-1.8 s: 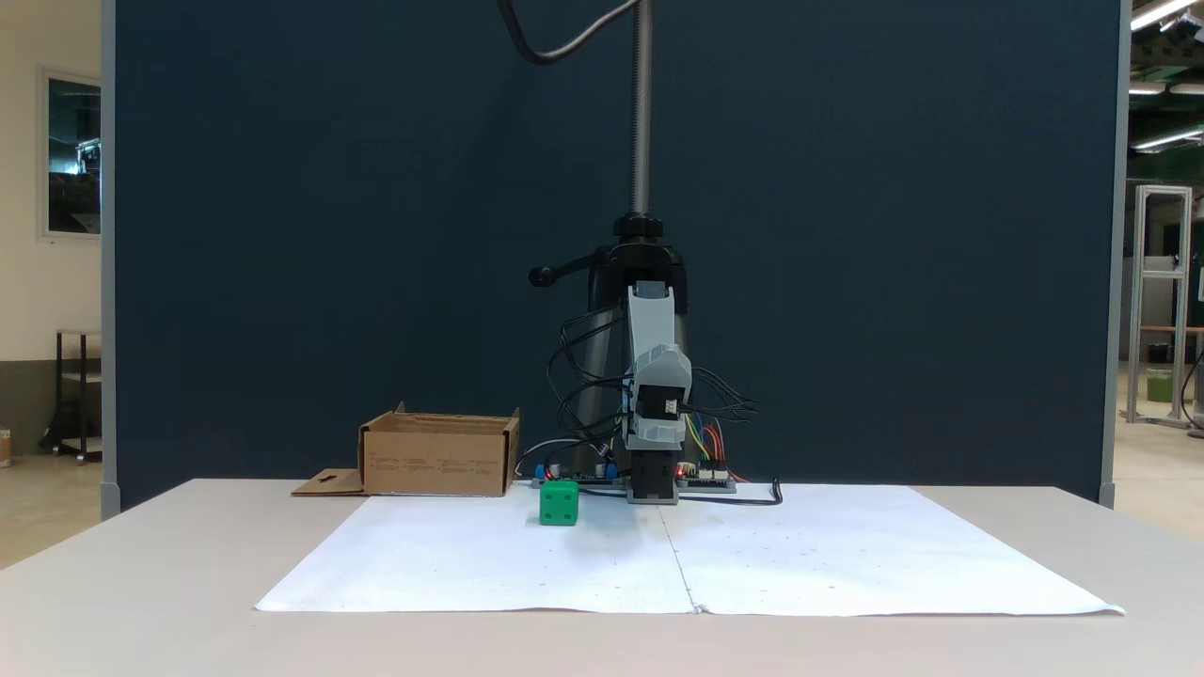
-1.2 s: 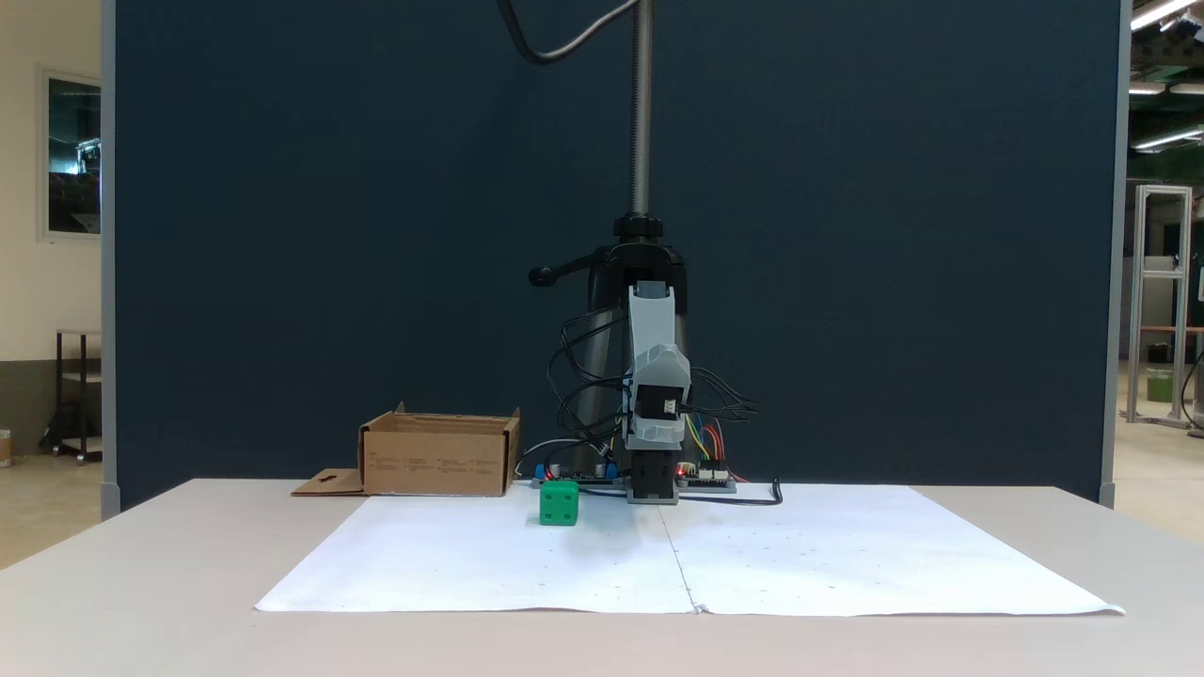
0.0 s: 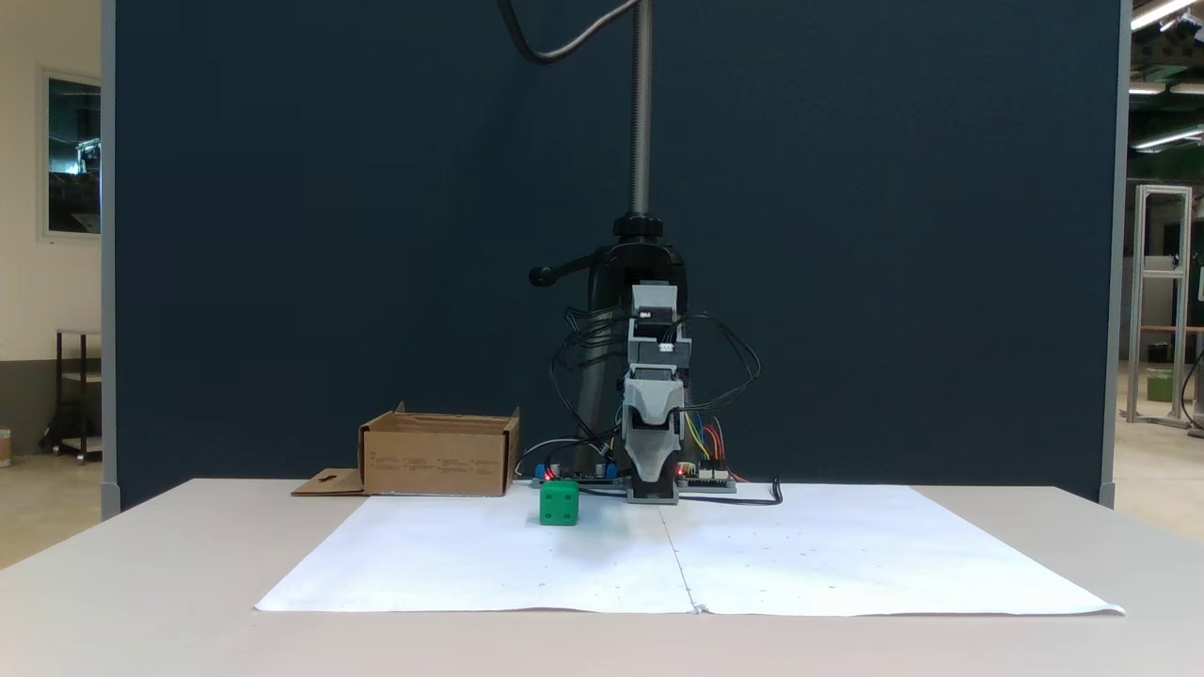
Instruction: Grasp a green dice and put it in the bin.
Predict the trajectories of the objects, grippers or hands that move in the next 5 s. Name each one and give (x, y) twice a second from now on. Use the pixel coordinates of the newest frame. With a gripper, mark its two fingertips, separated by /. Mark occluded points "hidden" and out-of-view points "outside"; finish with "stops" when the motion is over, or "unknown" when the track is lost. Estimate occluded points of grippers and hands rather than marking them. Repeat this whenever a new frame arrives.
gripper: (663, 416)/(660, 459) (636, 385)/(640, 415) (604, 408)/(613, 422) (579, 441)/(588, 445) (567, 459)/(575, 456) (572, 471)/(576, 464) (563, 478)/(570, 470) (554, 499)/(562, 488) (555, 513)/(563, 499) (552, 528)/(560, 515) (559, 533)/(566, 521)

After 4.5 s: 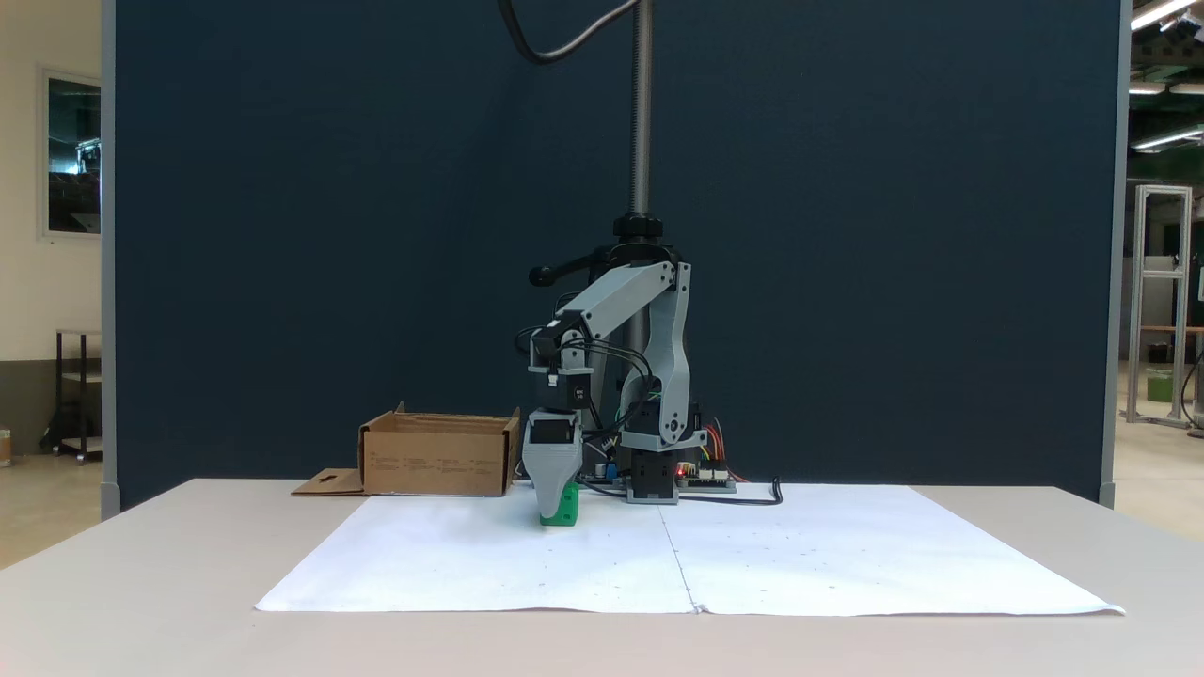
green dice: (559, 502) (559, 502) (559, 502) (558, 502) (539, 485) (471, 410) (434, 366) (444, 375) (446, 385) hidden hidden
gripper: (552, 528)/(560, 515) (559, 533)/(566, 521) (551, 531)/(559, 521) (554, 533)/(559, 526) (534, 519)/(539, 519) (427, 384)/(450, 401) (397, 359)/(420, 374) (414, 396)/(437, 405) (420, 404)/(445, 412) (404, 394)/(443, 409) (376, 301)/(414, 335)

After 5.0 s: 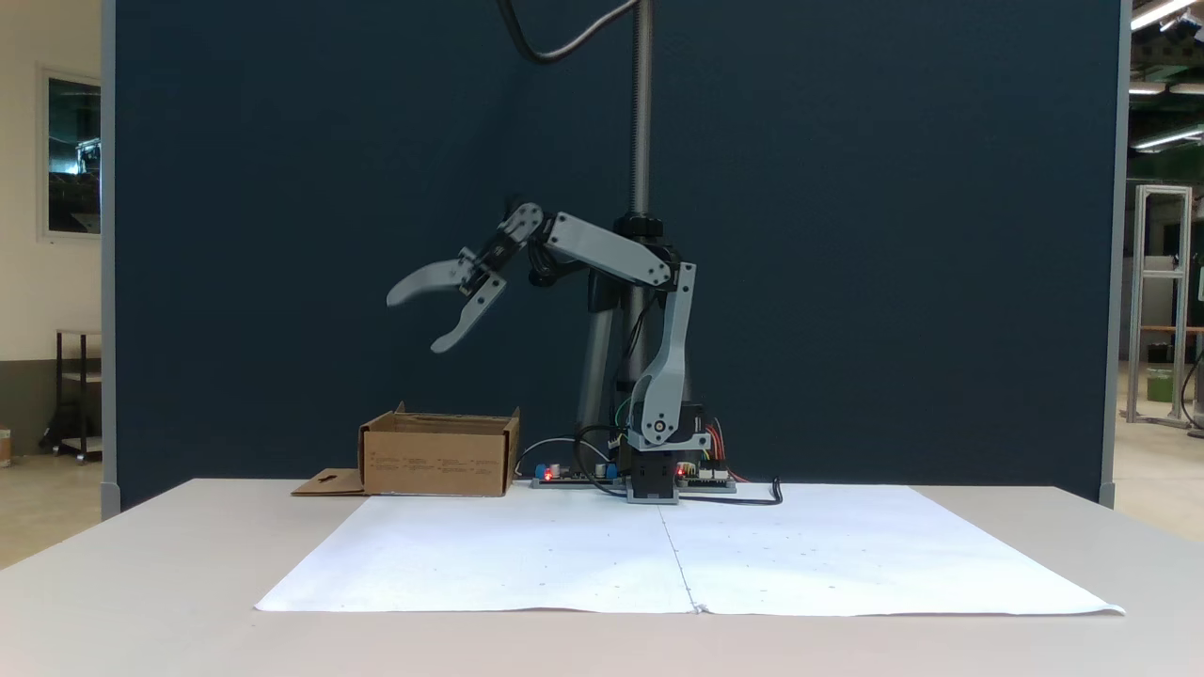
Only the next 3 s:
gripper: (376, 301)/(414, 335) (452, 275)/(490, 321) (617, 322)/(630, 369) (654, 322)/(661, 379) (661, 380)/(663, 437) (674, 406)/(670, 462) (673, 337)/(671, 396)

